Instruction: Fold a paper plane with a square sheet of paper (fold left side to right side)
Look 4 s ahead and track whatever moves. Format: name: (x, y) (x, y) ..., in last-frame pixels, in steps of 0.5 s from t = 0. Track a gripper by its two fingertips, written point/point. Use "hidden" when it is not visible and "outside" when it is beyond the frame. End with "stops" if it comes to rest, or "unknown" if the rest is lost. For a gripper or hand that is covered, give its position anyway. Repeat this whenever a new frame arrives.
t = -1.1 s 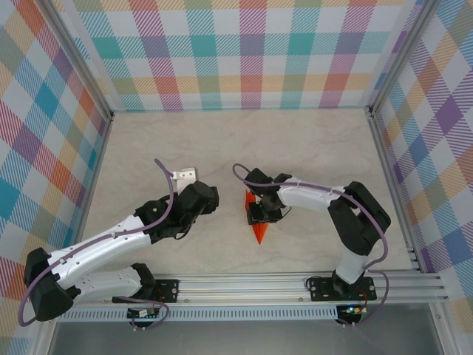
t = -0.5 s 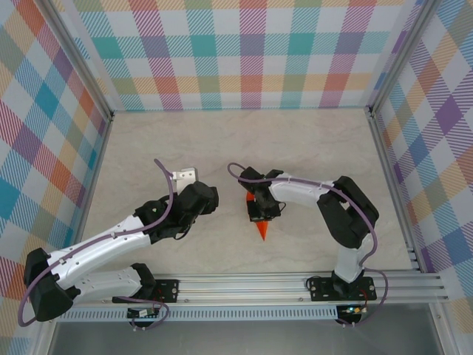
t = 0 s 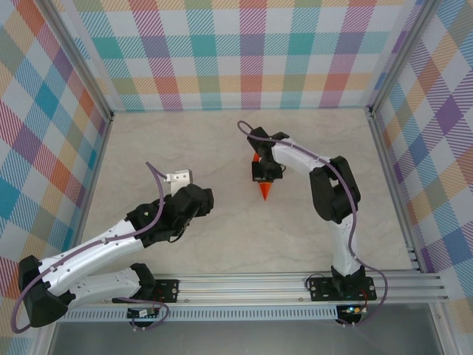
robot's left gripper: (184, 195)/(205, 192) (183, 195)/(205, 192) (184, 196)/(206, 193) (186, 196)/(207, 194) (164, 185)/(185, 177) (144, 174)/(168, 168) (143, 182)/(168, 177) (147, 181)/(173, 178) (147, 178)/(171, 175)
robot's right gripper: (263, 182)/(263, 182) (259, 180)/(262, 180) (256, 180)/(262, 180) (255, 180)/(263, 180) (255, 169)/(278, 167) (303, 175)/(331, 176) (313, 185)/(338, 186) (311, 173)/(335, 172) (311, 171)/(335, 171)

